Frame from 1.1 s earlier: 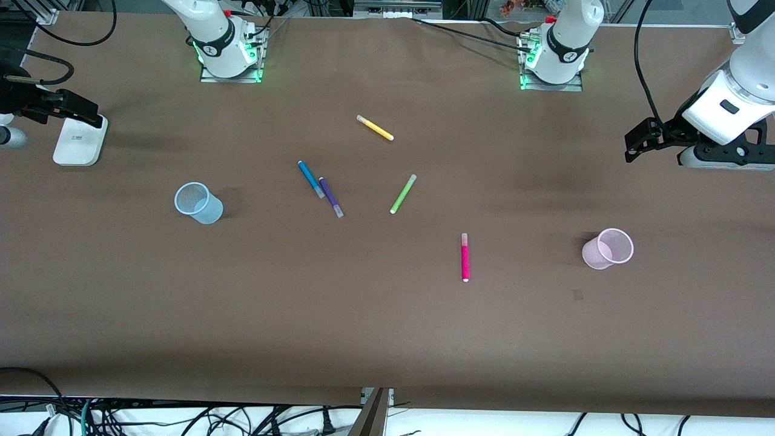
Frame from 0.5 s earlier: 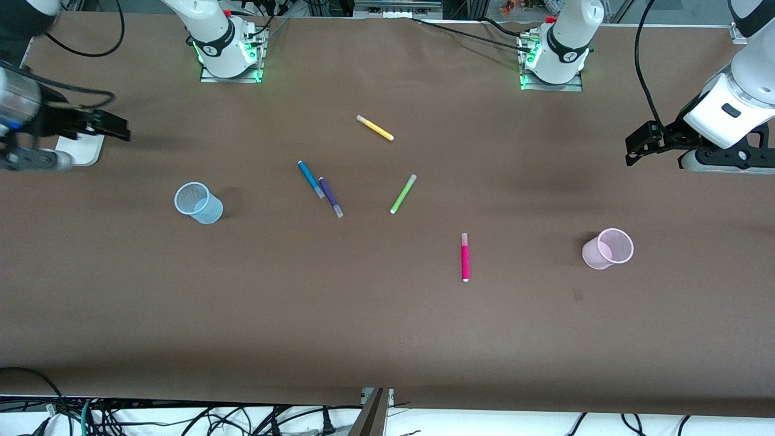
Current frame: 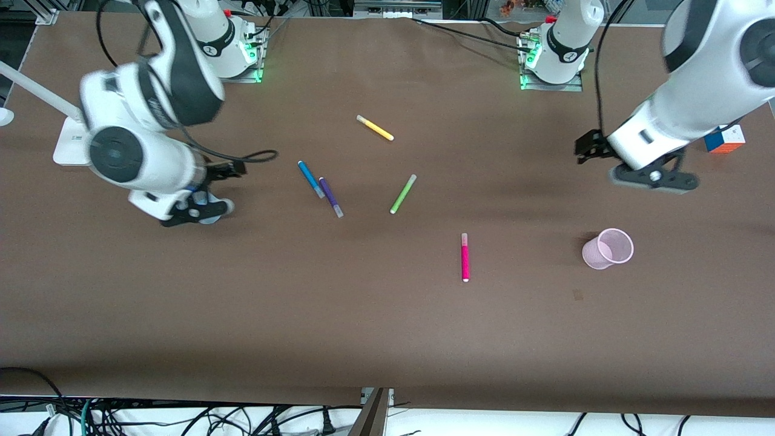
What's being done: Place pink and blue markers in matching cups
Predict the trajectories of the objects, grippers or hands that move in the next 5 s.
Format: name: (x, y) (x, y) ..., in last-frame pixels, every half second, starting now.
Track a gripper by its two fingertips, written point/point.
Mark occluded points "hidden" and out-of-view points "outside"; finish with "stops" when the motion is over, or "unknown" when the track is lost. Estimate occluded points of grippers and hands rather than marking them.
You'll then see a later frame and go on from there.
pink marker: (465, 257) (465, 257) (465, 257) (465, 257) (464, 257) (491, 254) (529, 250) hidden hidden hidden hidden
robot's left gripper: (583, 159)/(628, 166) (513, 213)/(551, 219) (456, 237)/(488, 243) (452, 240)/(480, 246) (462, 237)/(473, 240) (470, 238)/(476, 240) (532, 224)/(538, 226) (612, 206)/(618, 209) (658, 213)/(664, 218) (655, 214)/(661, 219) (640, 221)/(651, 231)
robot's right gripper: (195, 182)/(235, 173) (249, 187)/(282, 176) (279, 187)/(308, 175) (290, 193)/(317, 180) (290, 196)/(317, 184) (291, 199)/(318, 186) (300, 199)/(311, 194) (297, 211)/(302, 209) (247, 216)/(252, 211) (207, 204)/(208, 197) (205, 195)/(205, 188)

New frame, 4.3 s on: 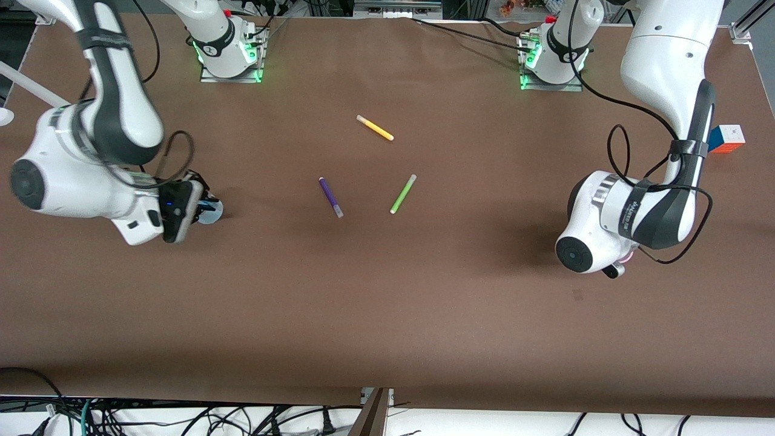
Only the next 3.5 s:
robot's left gripper: (653, 213)/(659, 217) (646, 223)/(652, 228) (630, 216)/(655, 237) (625, 201)/(664, 220) (645, 179)/(692, 198) (652, 172)/(704, 172) (638, 164)/(688, 162) (636, 163)/(686, 162)
robot's right gripper: (214, 208)/(216, 202) (209, 195)/(209, 189) (204, 195)/(204, 188) (185, 216)/(187, 186) (159, 219)/(181, 193) (142, 188)/(182, 182) (71, 125)/(119, 122) (64, 114)/(113, 115)

